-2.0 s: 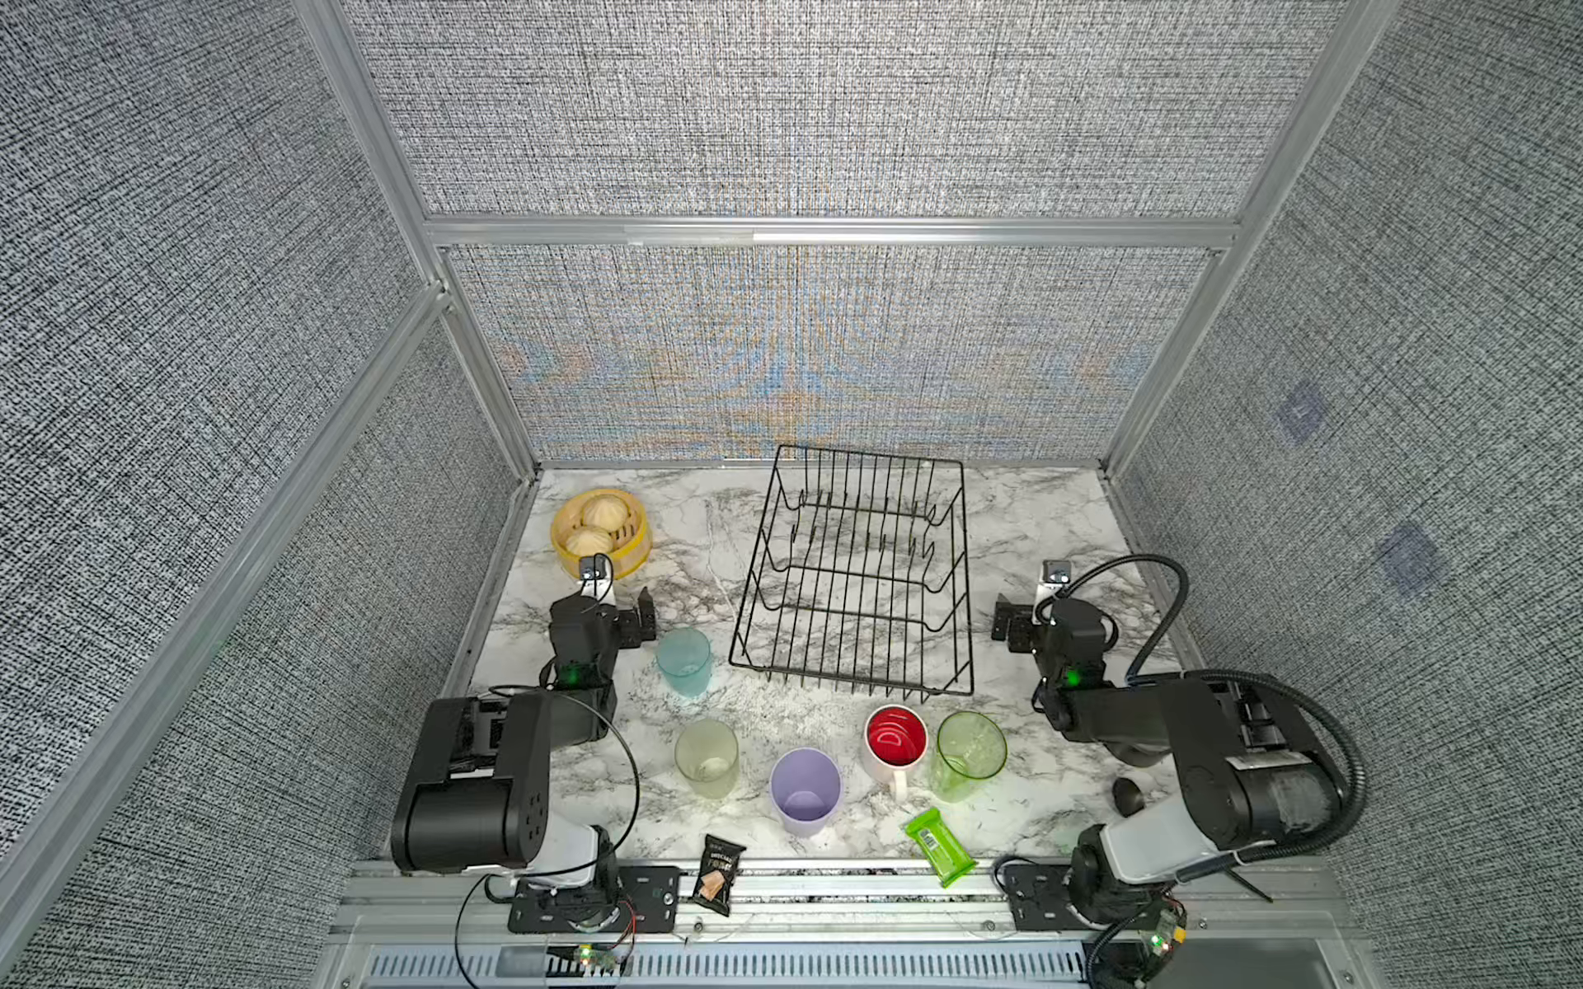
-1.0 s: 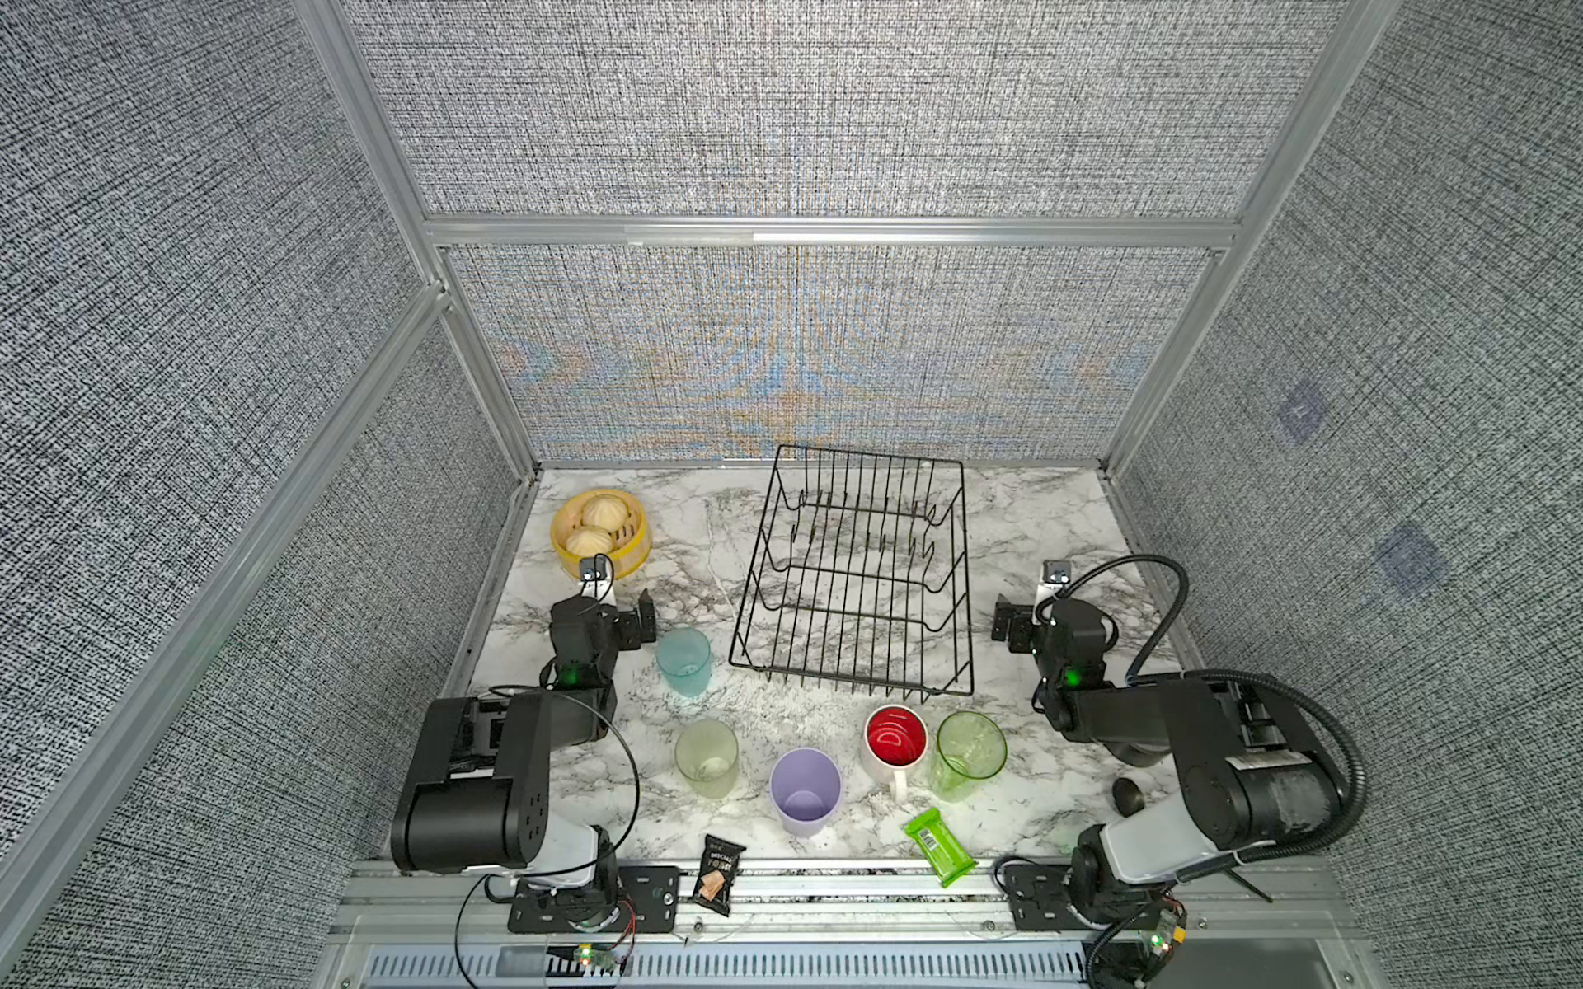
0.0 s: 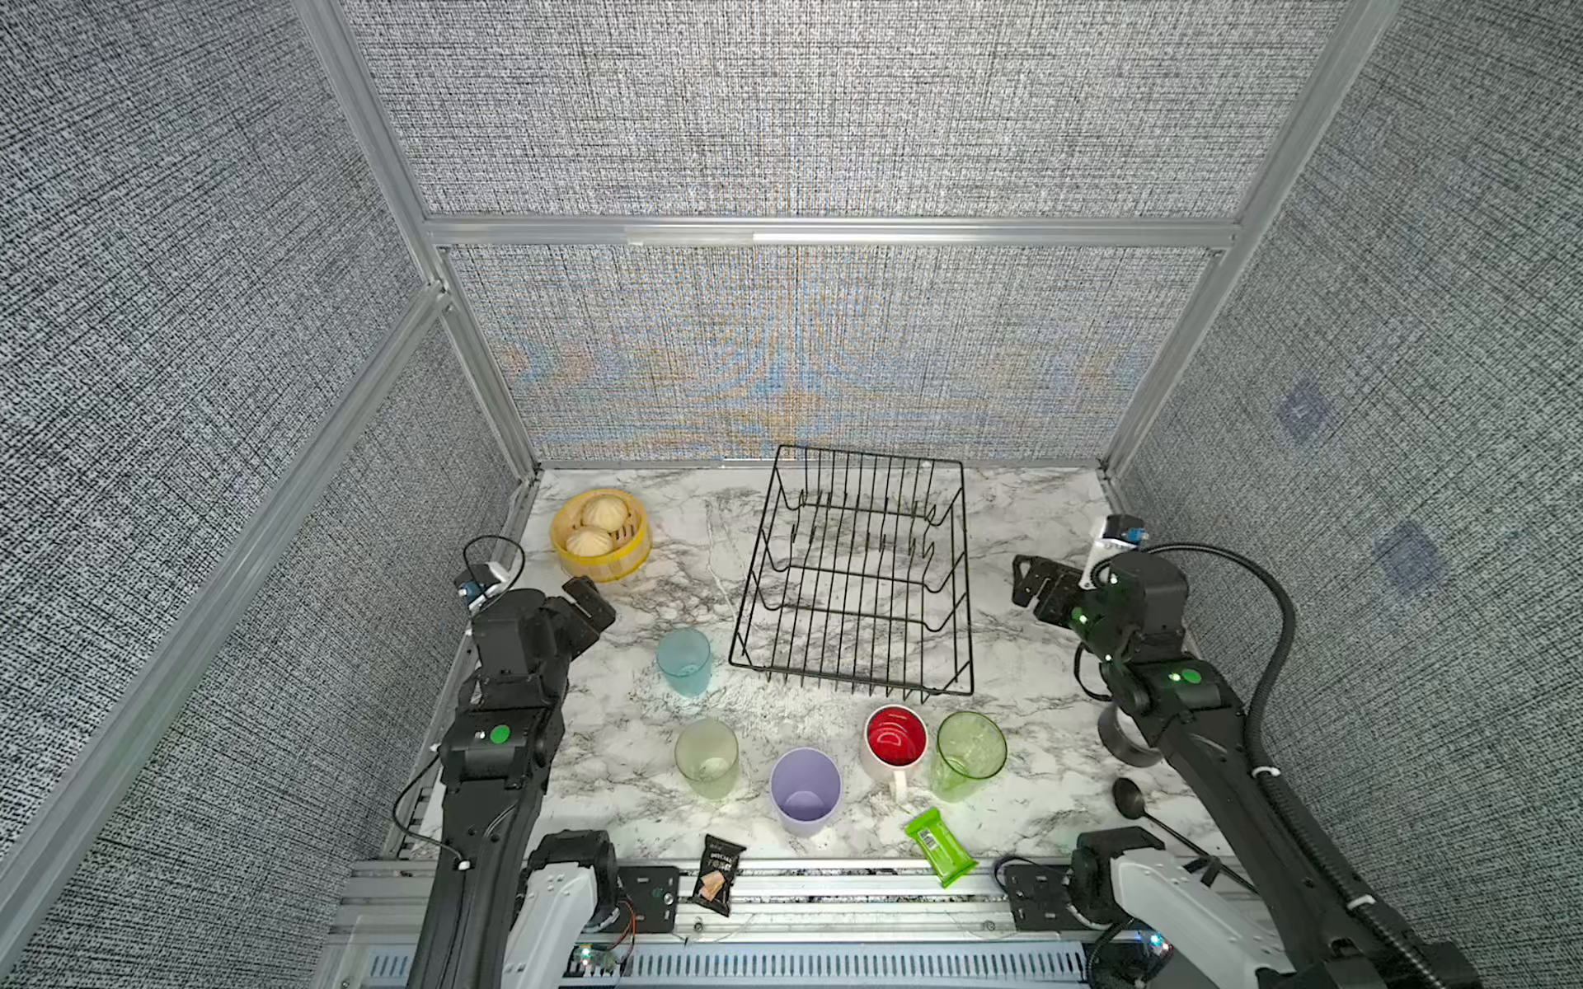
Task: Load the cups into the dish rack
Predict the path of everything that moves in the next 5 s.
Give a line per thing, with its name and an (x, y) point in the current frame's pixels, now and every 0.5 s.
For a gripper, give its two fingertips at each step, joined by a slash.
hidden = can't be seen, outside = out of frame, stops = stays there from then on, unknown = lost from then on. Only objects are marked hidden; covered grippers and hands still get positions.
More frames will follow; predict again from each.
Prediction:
short light green translucent cup: hidden hidden (503, 730) (503, 721) (550, 643) (673, 547) (791, 537) (835, 535) (841, 529) (841, 529) (843, 564)
robot's left gripper: (529, 627)/(586, 581) (466, 717)/(518, 660) (490, 730)/(526, 677) (515, 704)/(518, 700) (545, 620)/(547, 618) (678, 528)/(680, 527) (779, 524)/(780, 523) (825, 522)/(826, 521) (825, 523)/(833, 511) (760, 548)/(799, 531) (647, 603)/(712, 589)
robot's right gripper: (1017, 559)/(1076, 578) (980, 578)/(1036, 586) (979, 587)/(1035, 594) (978, 591)/(1032, 598) (969, 581)/(1017, 591) (927, 565)/(950, 583) (884, 548)/(887, 577) (864, 519)/(853, 548) (860, 517)/(852, 543) (864, 516)/(875, 533) (850, 548)/(883, 546)

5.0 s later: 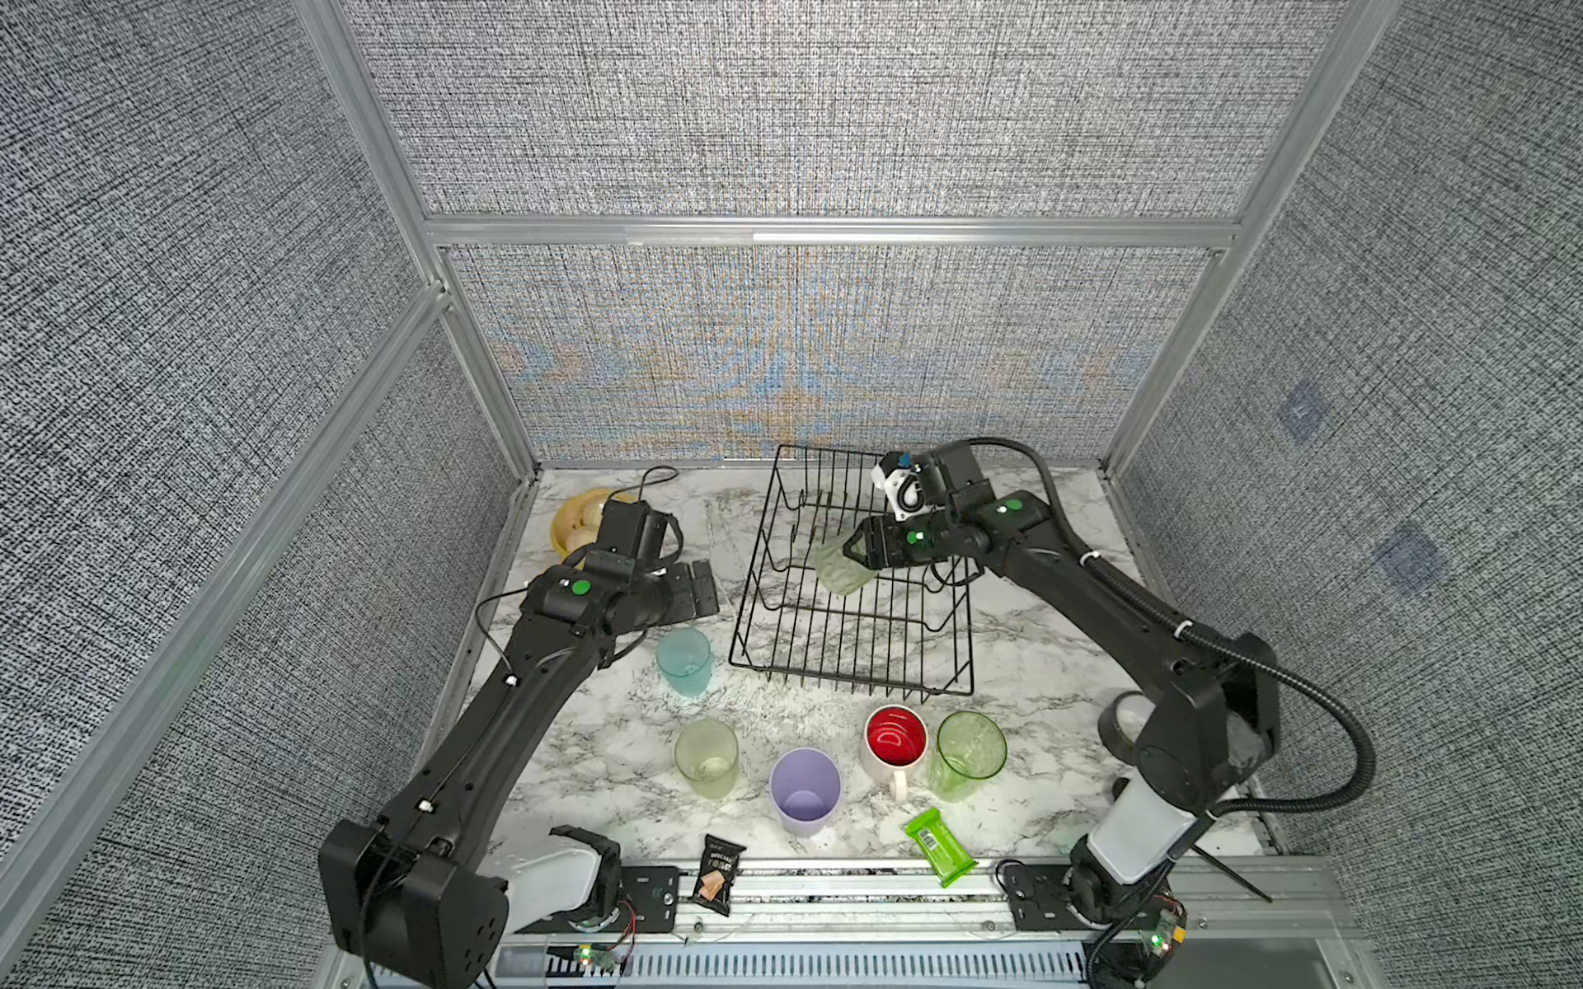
short light green translucent cup: (843, 564) (927, 593) (916, 590) stops
teal translucent cup: (685, 660) (685, 660) (685, 660) (685, 660) (685, 661) (683, 658) (696, 617) (753, 567) (809, 551) stops
robot's left gripper: (647, 603)/(712, 589) (603, 629)/(674, 614) (597, 651)/(663, 636) (604, 659)/(662, 644) (615, 672)/(670, 657) (653, 672)/(661, 670) (667, 625)/(671, 624) (738, 567)/(741, 566) (796, 553)/(798, 552) (804, 551)/(805, 550) (777, 563)/(796, 554)
robot's right gripper: (850, 548)/(883, 546) (913, 581)/(951, 572) (900, 575)/(937, 569) (889, 574)/(938, 566) (913, 571)/(969, 564) (923, 577)/(979, 569) (914, 577)/(967, 572) (862, 574)/(888, 576) (847, 538)/(835, 556) (829, 535)/(813, 548) (825, 540)/(818, 552)

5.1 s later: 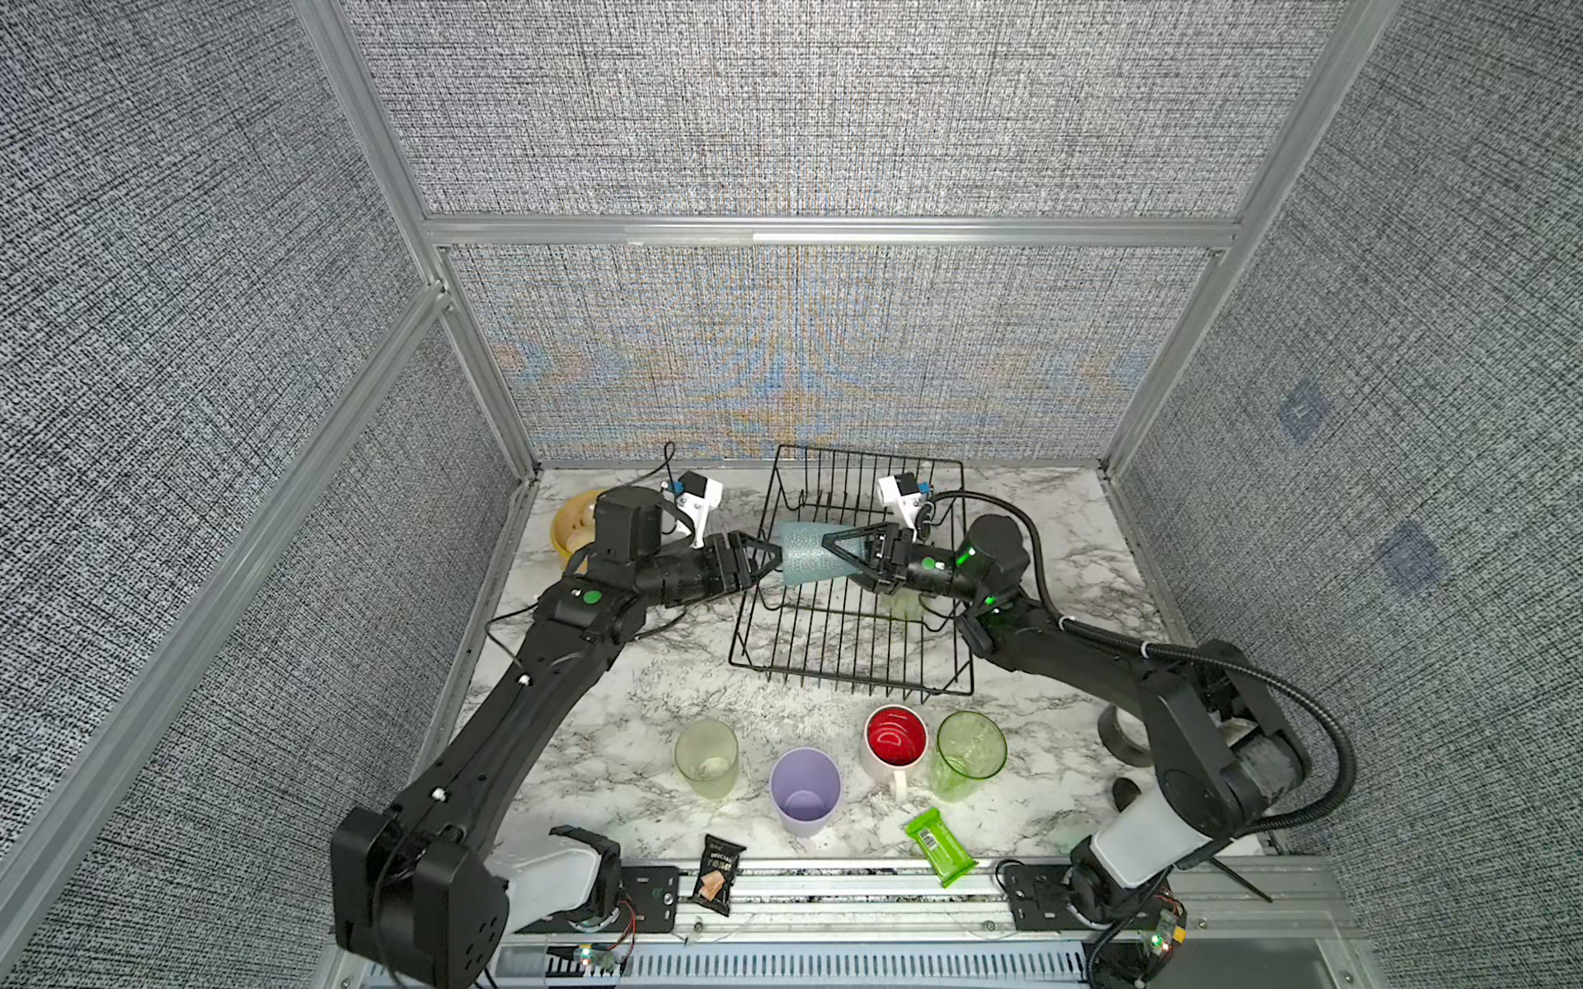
teal translucent cup: (811, 551) (827, 552) (846, 561) (856, 573) stops
tall pale frosted cup: (707, 757) (707, 757) (707, 757) (707, 757) (707, 757) (707, 755) (704, 736) (706, 671) (741, 603) (793, 551) (801, 546)
robot's left gripper: (758, 564)/(784, 555) (688, 629)/(729, 621) (659, 718)/(700, 704) (659, 745)/(700, 728) (657, 754)/(698, 735) (658, 756)/(694, 738) (679, 745)/(681, 744) (665, 686)/(668, 685) (710, 606)/(712, 605) (763, 558)/(764, 557) (775, 555)/(777, 554)
robot's right gripper: (824, 540)/(822, 552) (823, 539)/(846, 537) (835, 562)/(867, 547) (839, 577)/(871, 559) (838, 583)/(874, 561) (839, 566)/(883, 543) (854, 560)/(901, 539) (881, 571)/(931, 553) (884, 566)/(925, 560) (851, 544)/(852, 563) (823, 515)/(806, 535)

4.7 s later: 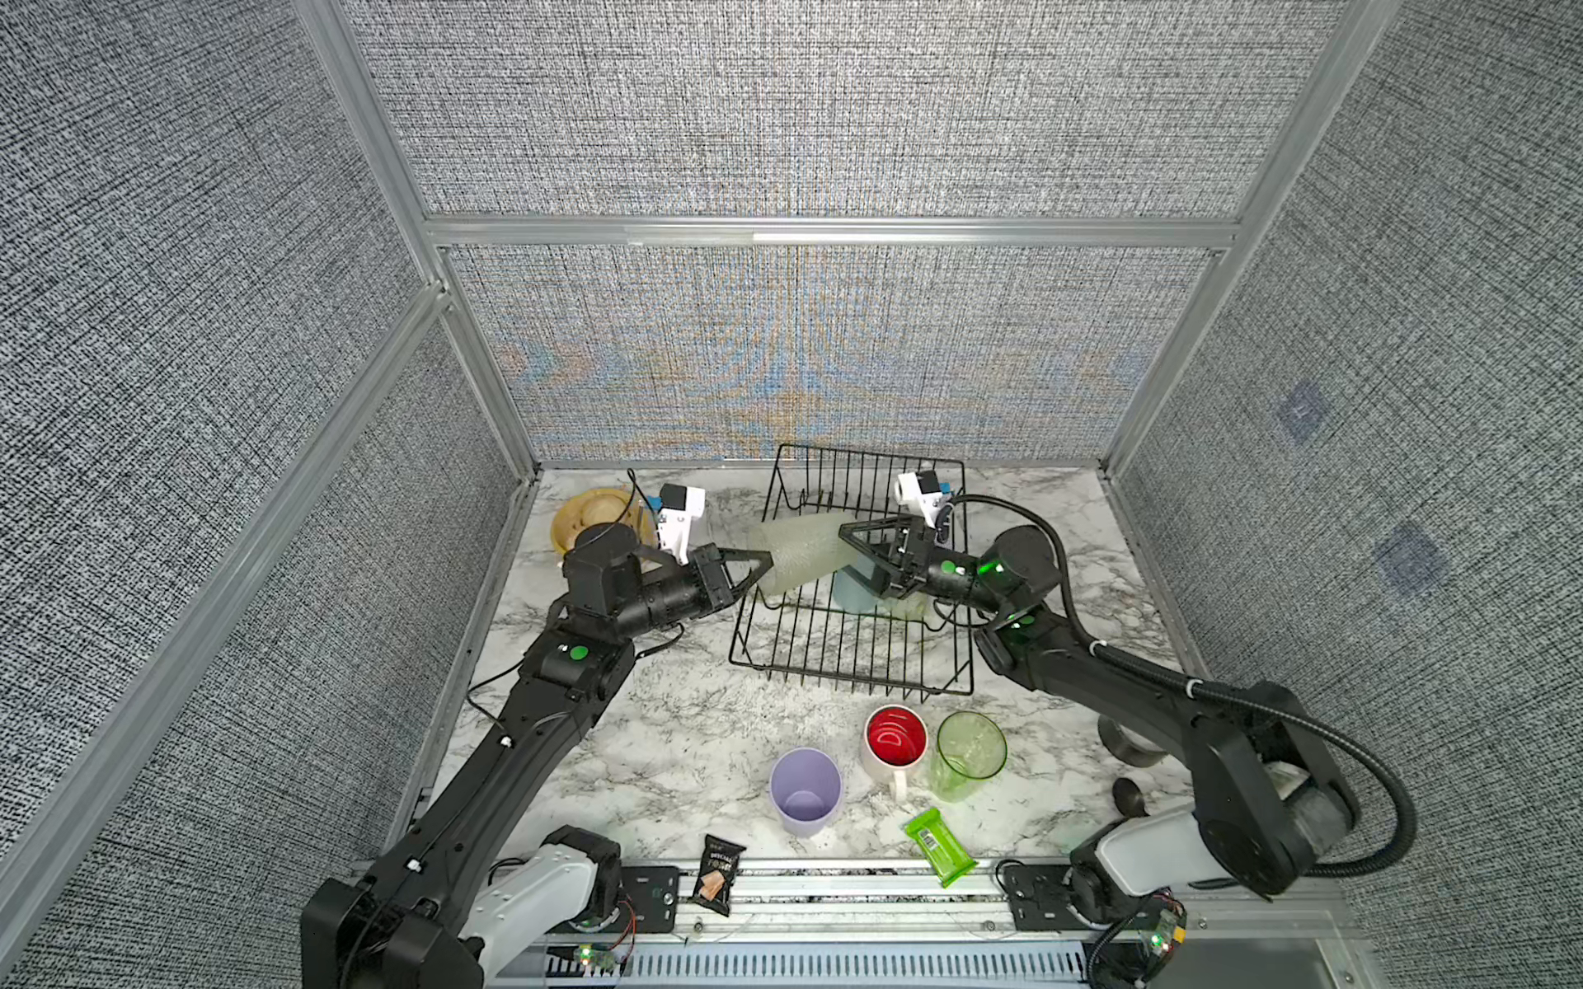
robot's left gripper: (770, 559)/(771, 558) (775, 553)/(776, 553) (729, 569)/(744, 560) (616, 640)/(661, 615) (587, 664)/(640, 636) (591, 667)/(646, 639) (598, 670)/(652, 643) (617, 664)/(671, 638) (681, 653)/(731, 641) (742, 733)/(794, 744) (761, 782)/(785, 792)
robot's right gripper: (842, 529)/(830, 551) (813, 515)/(801, 531) (817, 512)/(809, 528) (798, 517)/(817, 520) (781, 544)/(810, 528) (780, 562)/(807, 539) (785, 568)/(811, 544) (785, 563)/(822, 529) (812, 540)/(858, 511) (893, 529)/(952, 515) (914, 530)/(973, 522)

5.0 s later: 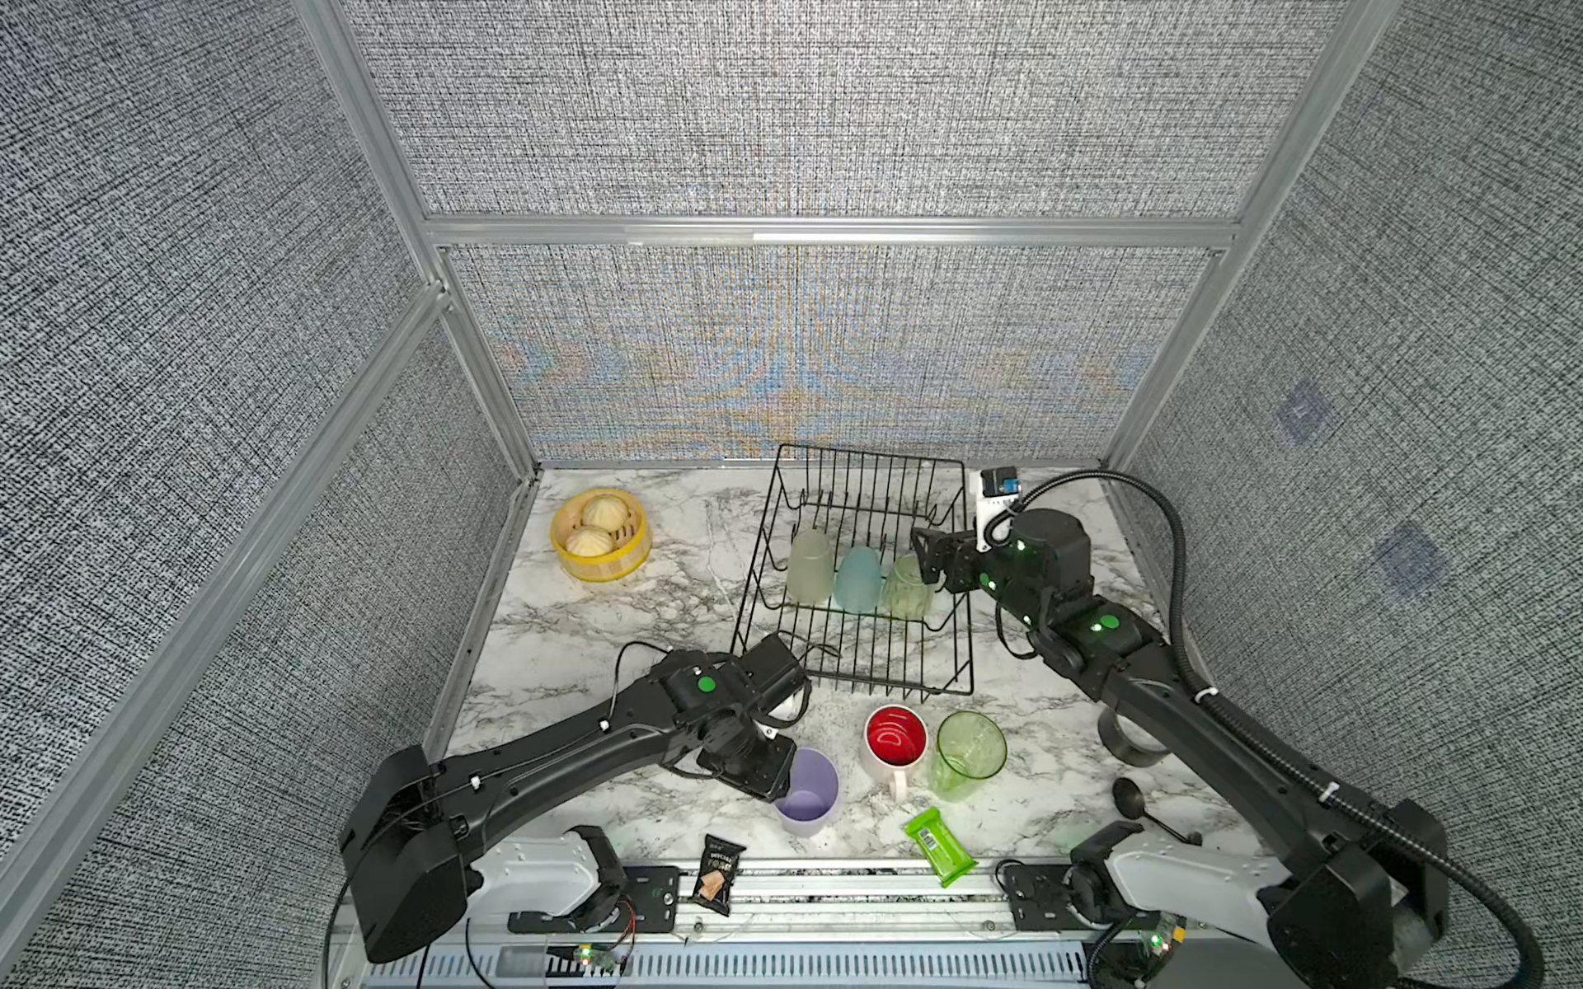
purple cup: (806, 789) (794, 784) (819, 697) (838, 609) (864, 566) (882, 561) (889, 559) (896, 567) (904, 610) (913, 630) (912, 634)
robot's left gripper: (761, 782)/(785, 792) (766, 769)/(769, 771) (784, 684)/(786, 686) (794, 598)/(797, 599) (836, 565)/(838, 565) (852, 563)/(854, 563) (859, 562)/(861, 562) (849, 564)/(864, 563) (804, 577)/(829, 575) (747, 584)/(777, 582) (736, 591)/(767, 588)
robot's right gripper: (914, 530)/(973, 522) (925, 544)/(983, 537) (919, 572)/(971, 575) (900, 566)/(926, 586) (887, 548)/(885, 582) (909, 529)/(896, 568) (924, 528)/(911, 561) (930, 532)/(922, 555) (915, 568)/(936, 570) (898, 612)/(931, 600) (892, 615)/(927, 595)

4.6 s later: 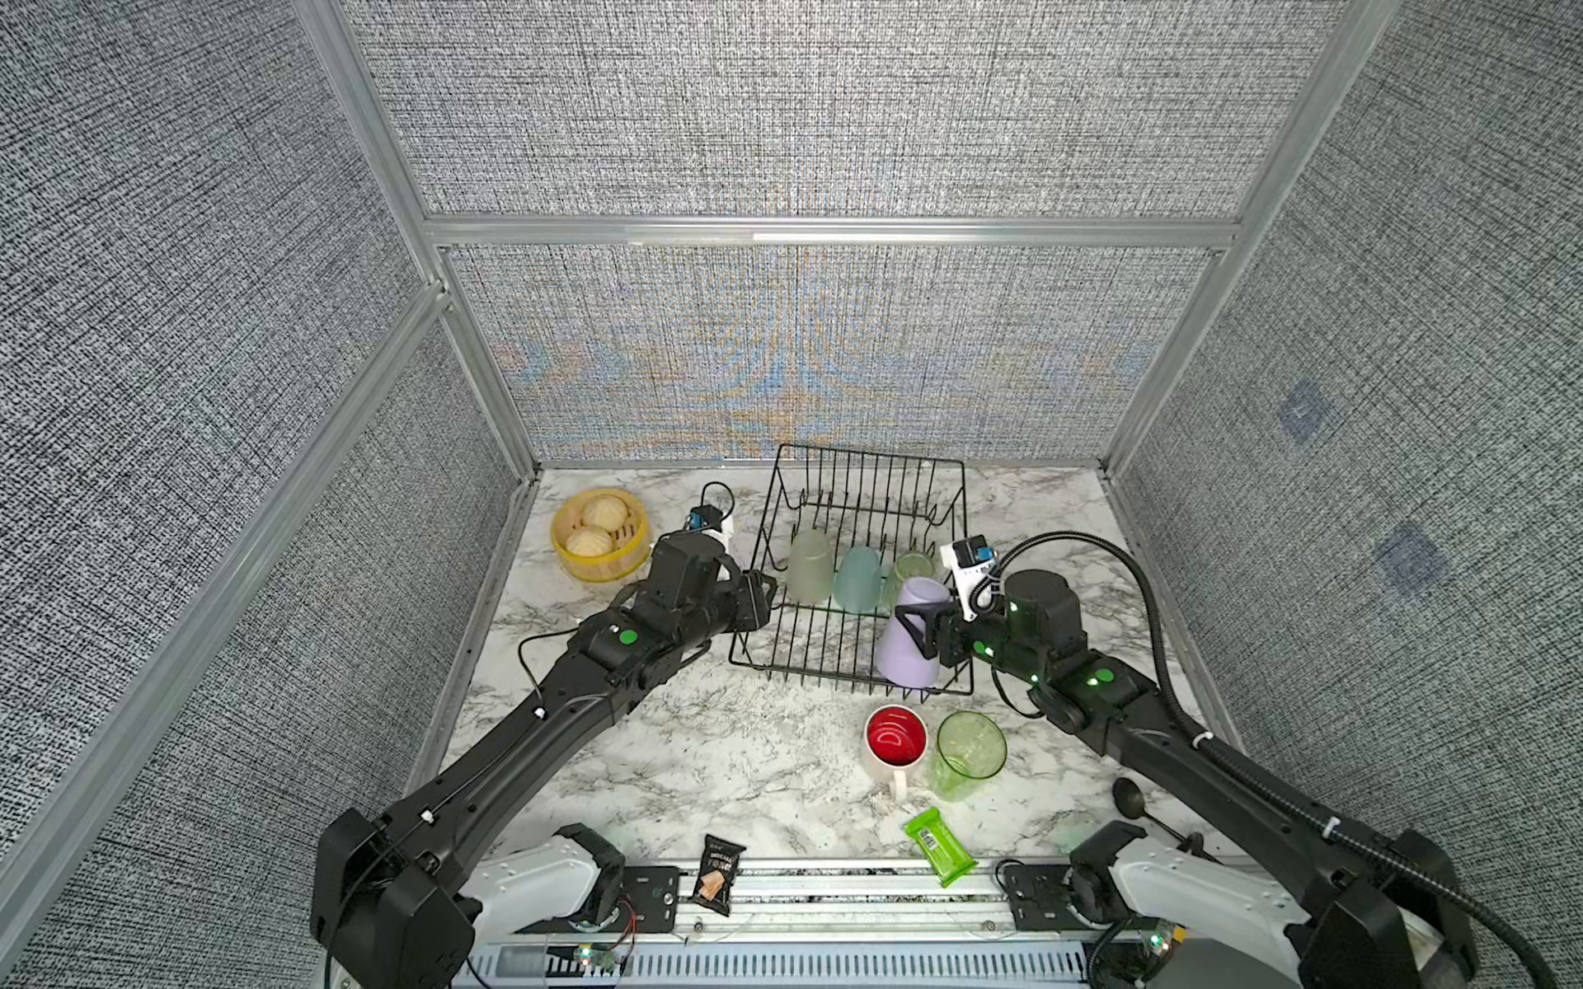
robot's left gripper: (744, 586)/(774, 584) (736, 593)/(767, 590) (738, 594)/(768, 591) (737, 595)/(767, 593) (736, 594)/(767, 592) (742, 599)/(773, 599) (745, 608)/(776, 608) (767, 632)/(798, 638) (805, 680)/(839, 698) (825, 726)/(866, 757) (827, 709)/(876, 738)
robot's right gripper: (897, 610)/(931, 596) (892, 619)/(927, 599) (885, 608)/(921, 586) (884, 619)/(920, 595) (895, 614)/(931, 593) (897, 615)/(932, 594) (890, 611)/(923, 590) (892, 609)/(930, 586) (906, 585)/(957, 559) (962, 576)/(1029, 567) (984, 582)/(1051, 581)

